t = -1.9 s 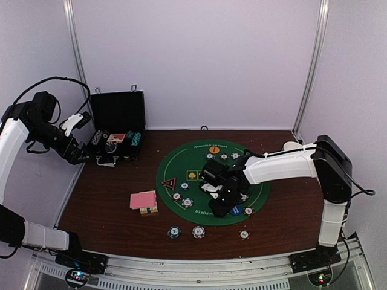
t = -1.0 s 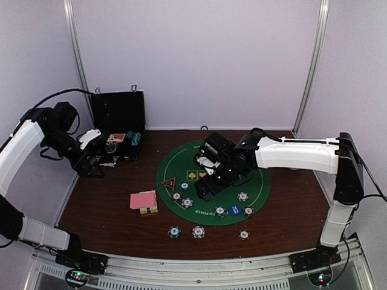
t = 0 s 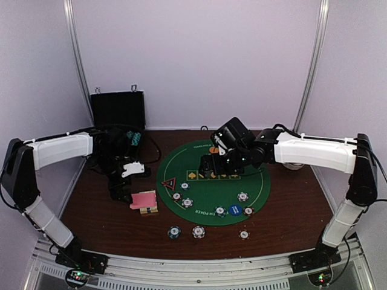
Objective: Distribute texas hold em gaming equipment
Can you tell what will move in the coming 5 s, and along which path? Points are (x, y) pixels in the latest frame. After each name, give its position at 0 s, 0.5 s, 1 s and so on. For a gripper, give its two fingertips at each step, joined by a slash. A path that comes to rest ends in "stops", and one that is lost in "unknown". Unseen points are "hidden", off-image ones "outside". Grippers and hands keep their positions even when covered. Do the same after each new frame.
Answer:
left gripper: (126, 204)/(132, 200) (131, 207)/(135, 194) (134, 209)/(137, 191) (135, 210)/(139, 191) (137, 210)/(140, 191) (138, 211)/(141, 191) (138, 211)/(141, 191) (138, 209)/(141, 191) stops
right gripper: (201, 171)/(210, 177) (200, 173)/(206, 179) (199, 175)/(205, 180) (200, 177)/(206, 182) (201, 177)/(207, 183) (201, 178)/(208, 184) (202, 179)/(209, 185) (203, 180)/(210, 185) (202, 180)/(209, 185) (201, 180)/(208, 185) (199, 179)/(206, 185)

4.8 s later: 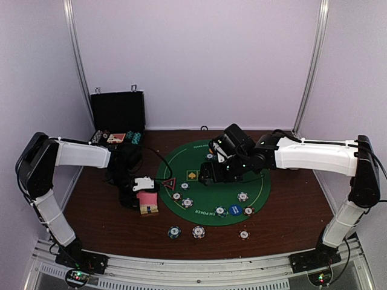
red-backed card deck: (146, 199) (145, 198) (149, 185) (155, 172) (157, 167) stops
red-backed playing card: (146, 198) (145, 197) (149, 184) (155, 171) (157, 166) stops
left gripper: (139, 207)/(141, 192) (138, 206)/(140, 190) (142, 195)/(144, 177) (148, 183)/(149, 165) (150, 178)/(151, 159) (151, 177)/(151, 159) (151, 178)/(151, 159) (151, 177)/(152, 158) (152, 178)/(151, 160) (153, 178)/(152, 160) (155, 176)/(153, 159)
right gripper: (200, 179)/(206, 185) (198, 178)/(205, 184) (191, 173)/(208, 179) (176, 169)/(191, 179) (168, 164)/(178, 177) (164, 163)/(172, 176) (160, 161)/(169, 174) (156, 161)/(165, 172) (155, 164)/(162, 173) stops

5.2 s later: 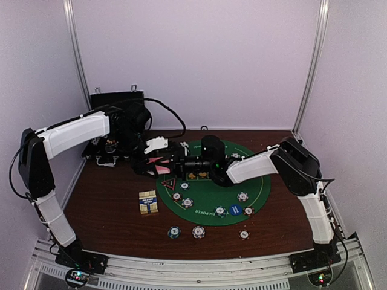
red-backed card deck: (159, 166) (160, 167) (161, 168) (162, 169) (162, 169) (161, 171) (160, 172) (159, 172) (159, 173) stops
left gripper: (155, 176)/(154, 158) (157, 176)/(155, 159) (158, 177)/(156, 160) (159, 178)/(157, 161) (159, 178)/(158, 161) (157, 180)/(156, 163) (155, 181)/(155, 164) (155, 182)/(154, 164) (154, 182)/(153, 165) stops
right gripper: (154, 163)/(160, 170) (154, 164)/(160, 171) (154, 165)/(159, 172) (154, 166)/(159, 173) (154, 167)/(159, 174) (154, 169)/(159, 175) (154, 168)/(160, 177) (156, 168)/(162, 178) (158, 170)/(165, 178) (161, 169)/(166, 175) (163, 170)/(166, 173)

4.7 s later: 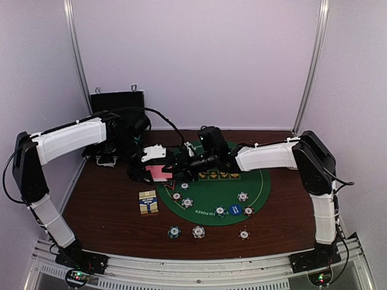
red-backed card deck: (157, 173) (156, 173) (154, 173) (149, 172) (148, 171) (148, 171) (148, 171) (148, 169) (150, 168) stops
red-backed playing card: (159, 172) (159, 171) (164, 169) (173, 162) (174, 159) (171, 165) (169, 170) stops
left gripper: (152, 183)/(151, 166) (151, 183)/(150, 166) (149, 183)/(149, 165) (146, 181)/(145, 164) (145, 181)/(144, 163) (145, 181)/(144, 164) (145, 181)/(144, 163) (146, 179)/(144, 161) (149, 178)/(147, 160) stops
right gripper: (161, 170)/(165, 173) (164, 171)/(166, 173) (170, 168)/(171, 170) (178, 161)/(180, 163) (178, 157)/(181, 159) (174, 160)/(180, 166) (170, 162)/(182, 171) (176, 157)/(194, 166) (168, 158)/(186, 168) (161, 160)/(176, 171) (154, 161)/(165, 174)

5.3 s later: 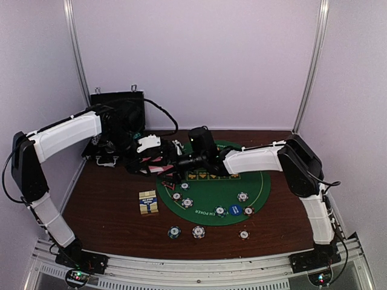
red-backed playing card: (152, 164) (152, 164) (152, 164) (153, 163) (153, 163) (152, 164) (152, 164) (152, 164) (154, 162) (174, 155) (207, 142)
right gripper: (149, 163)/(158, 175) (148, 163)/(156, 175) (150, 162)/(157, 173) (155, 161)/(161, 170) (159, 160)/(164, 168) (161, 160)/(164, 166) (158, 159)/(164, 166) (157, 161)/(163, 167) (160, 160)/(162, 163) (181, 153)/(183, 155) (214, 140)/(215, 142)

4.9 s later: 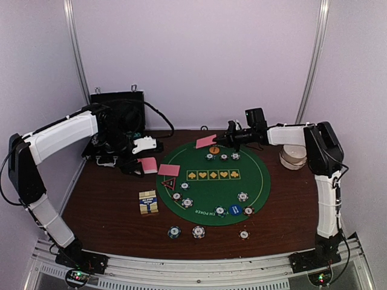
red-backed playing card: (206, 141) (212, 146) (213, 147) (213, 149) (213, 149) (213, 149) (213, 149) hidden hidden (213, 149) (213, 149)
right gripper: (213, 140)/(215, 141) (217, 144)/(219, 145) (218, 144)/(220, 146) (214, 144)/(223, 151) (206, 139)/(219, 150) (188, 143)/(202, 156) (165, 153)/(177, 167) (155, 158)/(164, 172) (146, 157)/(157, 169) (143, 160)/(151, 173) (141, 161)/(148, 173)

